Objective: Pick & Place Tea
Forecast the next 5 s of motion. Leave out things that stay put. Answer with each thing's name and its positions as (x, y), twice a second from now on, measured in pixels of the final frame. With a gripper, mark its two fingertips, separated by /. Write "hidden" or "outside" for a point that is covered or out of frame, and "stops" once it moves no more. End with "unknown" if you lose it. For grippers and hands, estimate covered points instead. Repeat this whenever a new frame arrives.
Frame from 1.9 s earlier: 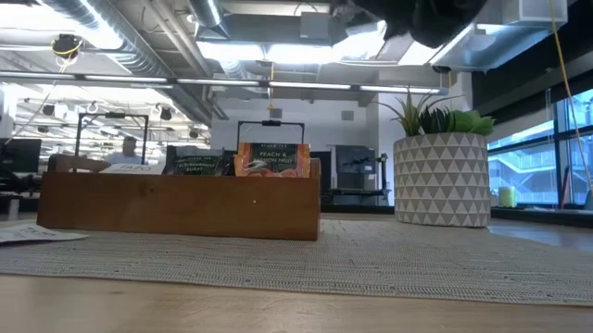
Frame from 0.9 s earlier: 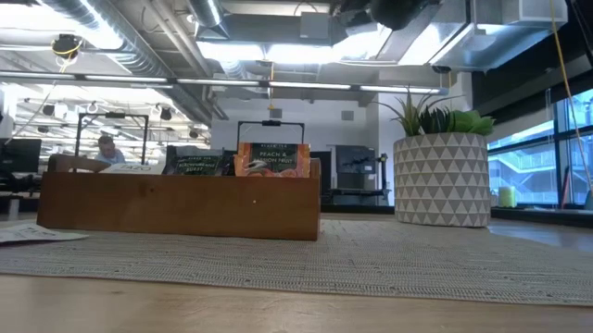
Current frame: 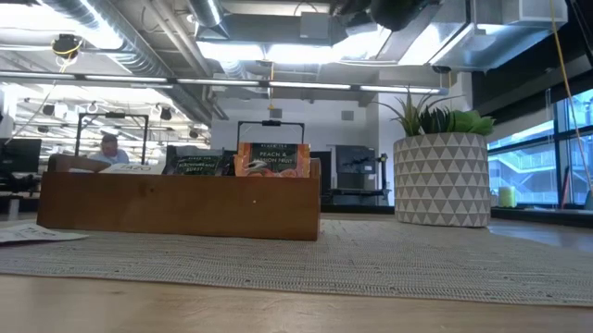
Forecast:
orange peach tea packet: hidden hidden hidden hidden (283, 131) (273, 155) (266, 156) stops
robot's left gripper: outside outside (165, 64)/(154, 60) (165, 64)/(154, 59) (162, 63)/(151, 58) (162, 63)/(151, 59) (161, 65)/(150, 61) (148, 76)/(135, 71) (148, 74)/(134, 69) (152, 75)/(140, 71) (152, 76)/(140, 72)
robot's right gripper: outside outside (301, 64)/(301, 64) (311, 110)/(311, 110) (318, 117)/(318, 117) (317, 118)/(318, 123) (313, 122)/(315, 125) (329, 151)/(328, 150) (336, 109)/(336, 113) (317, 100)/(316, 115) (308, 140)/(307, 154)

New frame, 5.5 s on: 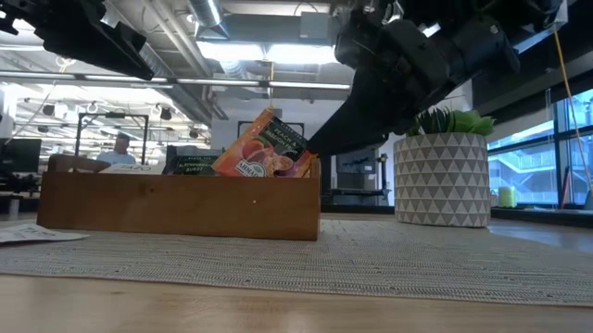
orange peach tea packet: (265, 156) (269, 153) (273, 149) (276, 147) (273, 154) (271, 158) (271, 156) (274, 149) (280, 148) (278, 160) (279, 179)
robot's right gripper: (310, 149)/(309, 155) (307, 152)/(307, 152) (319, 117)/(319, 118) (314, 138)/(314, 138) (312, 125)/(312, 128) (319, 130)/(318, 135) (309, 143)/(309, 147) (314, 132)/(314, 132) (317, 135)/(317, 135) (313, 137)/(312, 140) (296, 137)/(297, 140)

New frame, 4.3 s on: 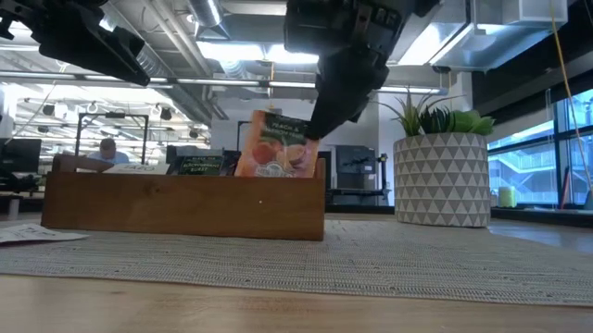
orange peach tea packet: (278, 153) (279, 171) (279, 178) (279, 178) (280, 175) (279, 176) (277, 182) (277, 179) stops
robot's right gripper: (313, 138)/(313, 140) (305, 137)/(305, 141) (286, 131)/(288, 135) (291, 138)/(292, 143) (287, 146)/(288, 149) (282, 149)/(282, 150) (296, 136)/(296, 136) (300, 160)/(301, 160) (305, 162)/(306, 165) (306, 156)/(307, 163) (300, 61)/(298, 72)

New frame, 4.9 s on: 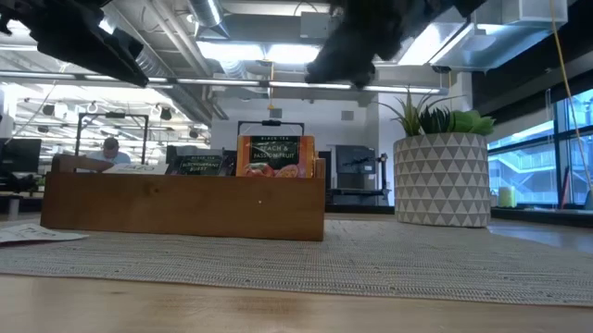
robot's left gripper: (146, 83)/(134, 78) (120, 68)/(101, 53) (23, 145)/(11, 132) outside outside outside outside outside outside (44, 114)/(44, 113) (164, 64)/(164, 64)
robot's right gripper: (311, 75)/(309, 87) (291, 70)/(284, 84) (285, 82)/(280, 92) (283, 88)/(279, 97) (278, 92)/(276, 100) (278, 93)/(276, 100) (278, 93)/(276, 100) (278, 93)/(276, 100) (279, 94)/(276, 100) (276, 90)/(273, 96) (287, 40)/(282, 62)

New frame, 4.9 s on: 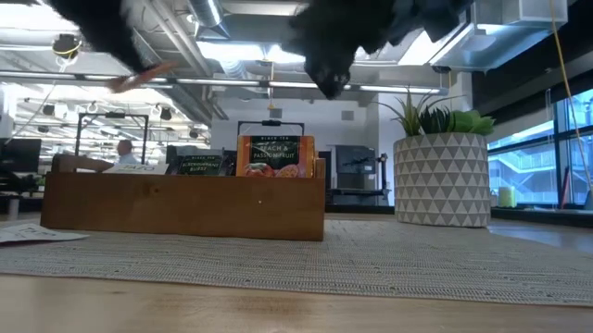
orange peach tea packet: (140, 78) (179, 84) (218, 90) (247, 90) (255, 87) (279, 51) (303, 16) (292, 10) (275, 70) (272, 121) (267, 162)
robot's left gripper: (139, 75)/(139, 75) (215, 88)/(215, 88) (232, 85)/(232, 85) (244, 74)/(244, 74) (250, 68)/(250, 68) (249, 68)/(249, 68) (216, 51)/(216, 50) (204, 16)/(204, 11) (204, 17)/(203, 12) (201, 7)/(198, 1) (199, 12)/(196, 5)
robot's right gripper: (291, 21)/(283, 45) (277, 57)/(275, 74) (252, 36)/(259, 65) (249, 42)/(257, 65) (251, 52)/(254, 62) (255, 62)/(255, 62) (276, 13)/(276, 13) outside (280, 34)/(280, 34) (280, 90)/(281, 90) (275, 122)/(276, 122)

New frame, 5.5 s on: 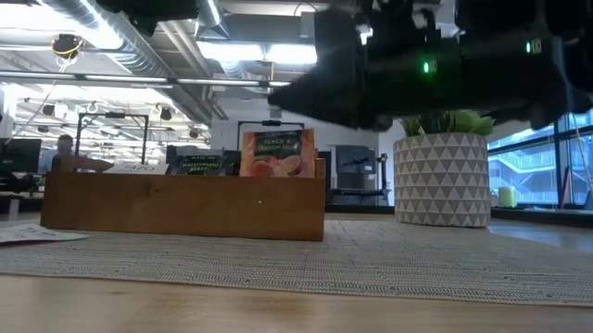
orange peach tea packet: (277, 171) (277, 171) (277, 171) (277, 171) (277, 171) (281, 171) (283, 171) (287, 172) (296, 173) (303, 174) (306, 174)
glossy orange and white tea packet: (30, 234) (30, 234) (29, 233) (28, 233) (28, 232) (26, 230) (26, 229) (31, 224) (41, 216) (49, 211) (54, 213)
wooden tea box: (185, 203) (185, 203) (185, 203) (185, 203) (185, 203) (187, 203) (187, 203) (193, 203) (203, 203) (212, 203) (217, 203)
grey woven table runner: (306, 259) (306, 259) (306, 259) (306, 259) (306, 259) (308, 260) (309, 260) (315, 257) (324, 252) (333, 248) (337, 246)
robot's left gripper: (199, 12)/(196, 6) (163, 50)/(157, 43) (9, 124)/outside outside outside outside outside outside outside outside outside
robot's right gripper: (271, 103)/(280, 107) (285, 51)/(289, 73) (284, 70)/(286, 86) (281, 80)/(283, 90) (281, 86)/(283, 94) (281, 86)/(283, 94) (281, 86)/(283, 95) (272, 62)/(276, 74) (266, 4)/(265, 27) outside/(252, 18) outside/(185, 43)

